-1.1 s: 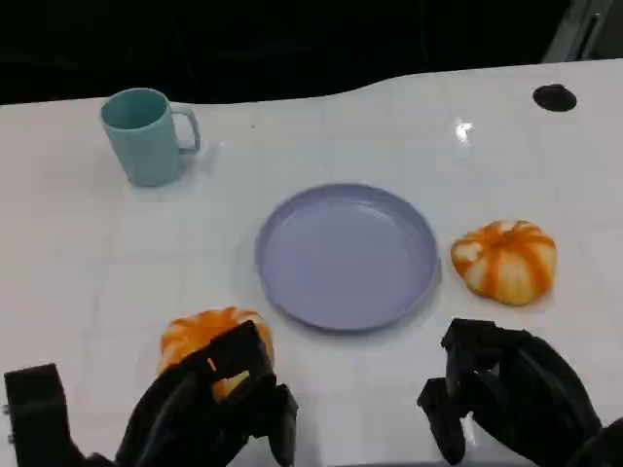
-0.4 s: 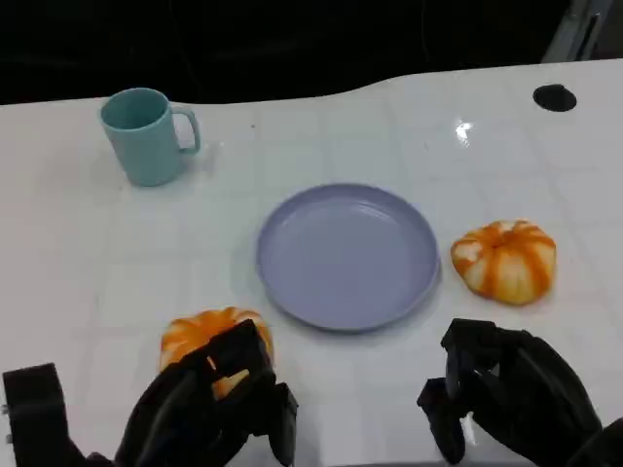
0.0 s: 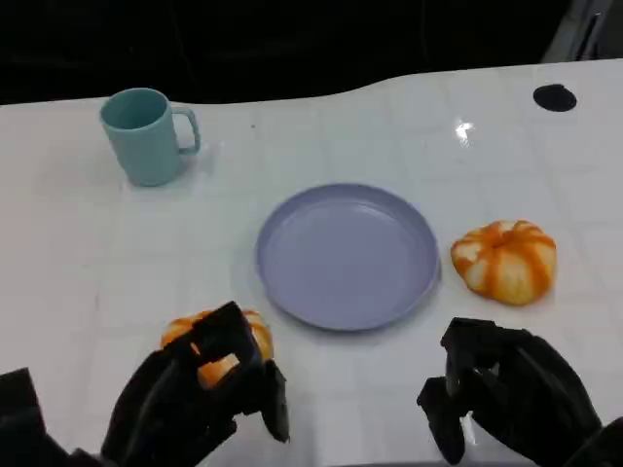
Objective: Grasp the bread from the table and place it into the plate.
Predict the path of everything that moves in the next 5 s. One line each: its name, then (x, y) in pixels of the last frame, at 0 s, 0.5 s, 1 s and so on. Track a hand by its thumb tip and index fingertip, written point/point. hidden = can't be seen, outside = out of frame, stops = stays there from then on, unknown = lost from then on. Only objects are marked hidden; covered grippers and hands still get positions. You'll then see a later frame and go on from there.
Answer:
orange-striped bread roll: (216, 357) (216, 357) (216, 357) (216, 357) (217, 355) (220, 346) (216, 317) (195, 269) (246, 226) (308, 222) (331, 254)
left robot hand: (259, 374)/(283, 441) (265, 372)/(292, 301) (246, 395)/(268, 270) (228, 406)/(262, 290) (217, 399)/(243, 318) (230, 382)/(242, 320) (212, 360)/(229, 301) (187, 317)/(207, 256) (227, 275)/(255, 221) (285, 270)/(312, 216) (302, 281)/(333, 219)

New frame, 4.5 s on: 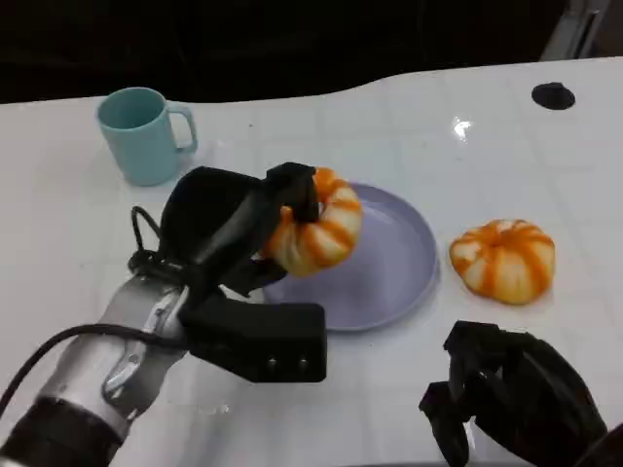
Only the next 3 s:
orange-striped bread roll: (308, 222) (331, 254) (349, 279) stops
left robot hand: (285, 270)/(312, 216) (302, 281)/(333, 219) (316, 290)/(348, 222) (320, 291)/(345, 221) (315, 306)/(327, 269) (297, 342)/(287, 393) (311, 384)/(311, 465)

